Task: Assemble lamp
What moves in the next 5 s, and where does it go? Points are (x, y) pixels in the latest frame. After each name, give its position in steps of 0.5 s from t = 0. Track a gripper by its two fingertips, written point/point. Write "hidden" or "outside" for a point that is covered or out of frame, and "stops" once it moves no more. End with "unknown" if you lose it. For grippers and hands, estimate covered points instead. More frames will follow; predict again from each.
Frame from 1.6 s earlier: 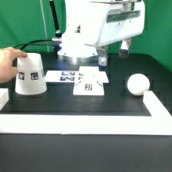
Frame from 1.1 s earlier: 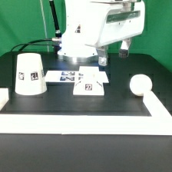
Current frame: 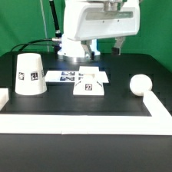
white lamp base: (89, 83) (89, 83) (89, 83) (89, 83) (89, 83) (89, 83) (89, 83) (89, 83) (90, 85) (95, 89) (102, 96)
gripper: (92, 59)/(113, 55) (90, 59)/(112, 56) (79, 59)/(106, 58) (79, 60)/(107, 60) (75, 64)/(101, 63) (74, 69)/(100, 68) (77, 72)/(102, 71) (77, 72)/(99, 72) (79, 72)/(98, 72) (84, 78)/(104, 77) (91, 86)/(114, 85)

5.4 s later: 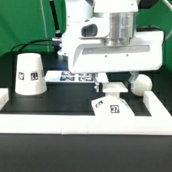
white lamp base: (113, 102) (125, 107) (134, 109) (136, 110) stops
gripper: (101, 91)/(124, 89) (115, 96)/(139, 95) (124, 99)/(150, 97) (126, 99)/(151, 97) (121, 90)/(152, 89) (123, 76)/(151, 74) (137, 71)/(163, 69) (136, 71)/(162, 69) (135, 73)/(160, 71) (131, 75)/(156, 73) (130, 77)/(155, 75)

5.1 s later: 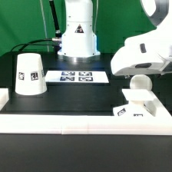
white lamp bulb: (141, 85) (141, 85) (140, 85) (140, 85) (138, 81) (136, 66) (136, 59) (134, 54) (130, 46) (123, 46) (124, 51)
gripper: (130, 77)/(155, 75) (129, 82)/(154, 80) (127, 86)/(151, 85) (128, 87)/(147, 86) (127, 87)/(146, 85) (121, 67)/(141, 63) (123, 65)/(143, 61) (122, 61)/(143, 56) (116, 49)/(138, 46) (111, 46)/(134, 46) (108, 45)/(130, 47)

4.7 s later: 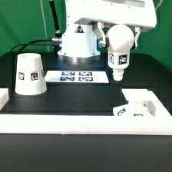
white lamp bulb: (120, 49) (127, 52) (133, 56) (139, 61) (140, 67) (139, 70) (138, 70) stops
gripper: (107, 47)/(129, 48) (108, 46)/(129, 48) (121, 51)/(142, 53) (128, 58)/(149, 59) (128, 65)/(148, 65) (130, 67)/(150, 68) (126, 67)/(146, 69) (123, 66)/(147, 68) (123, 59)/(148, 62) (123, 46)/(148, 49) (128, 52)/(153, 51)

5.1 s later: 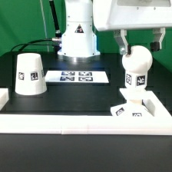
white lamp bulb: (137, 70) (136, 70) (136, 71) (137, 71) (137, 71) (138, 70) (139, 70) (140, 71) (141, 71) stops
gripper: (128, 53)/(153, 51) (126, 56)/(151, 52) (123, 64)/(148, 59) (126, 66)/(146, 61) (126, 66)/(147, 61) (125, 64)/(152, 63) (124, 63)/(153, 64) (128, 62)/(154, 66) (134, 62)/(153, 67) (130, 62)/(156, 67) (128, 64)/(162, 66)

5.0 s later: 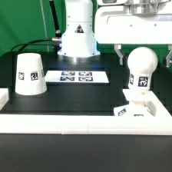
gripper: (128, 64)/(162, 66) (127, 67)/(161, 65) (128, 68)/(156, 63) (132, 70)/(151, 63) (137, 70)/(144, 63) (137, 69)/(141, 64) (135, 69)/(145, 64) (130, 68)/(152, 65) (126, 66)/(155, 66) (126, 65)/(155, 67) (128, 65)/(152, 69)

